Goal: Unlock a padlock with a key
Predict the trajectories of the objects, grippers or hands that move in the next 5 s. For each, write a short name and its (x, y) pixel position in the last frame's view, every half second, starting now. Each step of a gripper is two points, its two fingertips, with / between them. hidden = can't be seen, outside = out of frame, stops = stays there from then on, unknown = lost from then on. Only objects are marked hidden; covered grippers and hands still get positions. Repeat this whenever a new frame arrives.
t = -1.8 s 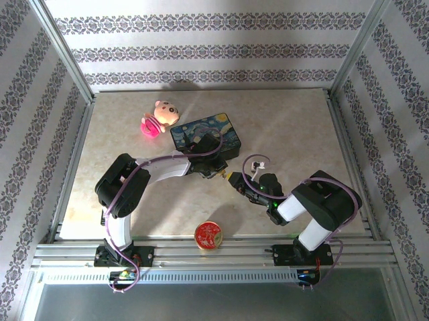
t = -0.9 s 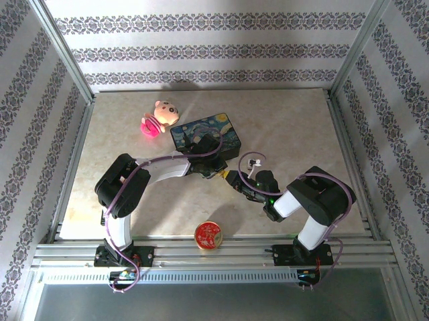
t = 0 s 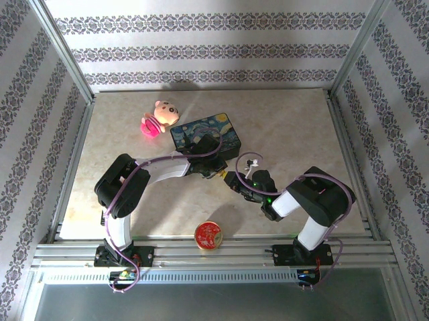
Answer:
robot's left gripper: (221, 171)/(226, 167) (221, 170)/(226, 167) (221, 171)/(226, 168) (221, 173)/(226, 170) (220, 175)/(225, 171) (220, 175)/(225, 171) (219, 174)/(224, 171) (213, 179)/(226, 171) (210, 170)/(222, 164) (212, 168)/(221, 164) (214, 167)/(223, 163)
robot's right gripper: (223, 174)/(224, 175) (224, 173)/(225, 174) (225, 173)/(229, 174) (237, 179)/(243, 178) (226, 182)/(232, 180) (223, 179)/(228, 179) (220, 178)/(221, 178) (221, 178)/(221, 178) (218, 174)/(218, 174) stops

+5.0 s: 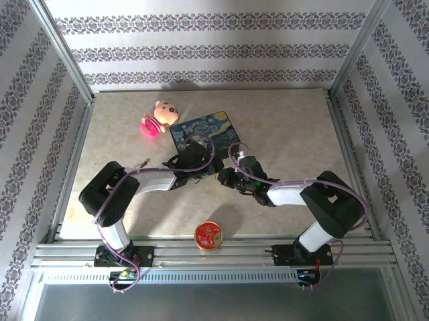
robot's right gripper: (217, 174)/(217, 174) (218, 174)/(218, 174) (217, 172)/(219, 173) (221, 165)/(225, 166) (223, 167)/(228, 167) (235, 166)/(238, 167) (223, 170)/(223, 170) (218, 168)/(218, 168) (220, 166)/(221, 167) (221, 174)/(224, 174) (216, 179)/(222, 177)

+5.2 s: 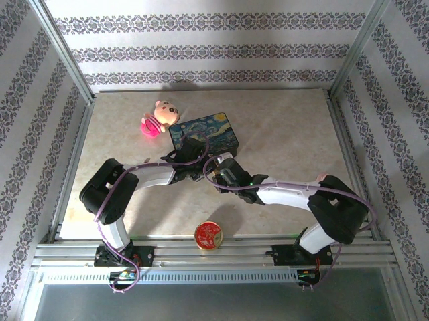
robot's right gripper: (216, 178)/(222, 175) (215, 181)/(221, 178) (215, 177)/(220, 175) (216, 176)/(216, 176) (216, 176)/(216, 176) (214, 177)/(214, 177) (214, 177)/(214, 177) (216, 176)/(216, 176) (217, 175)/(217, 175) (218, 174)/(219, 174) (221, 170)/(224, 171)

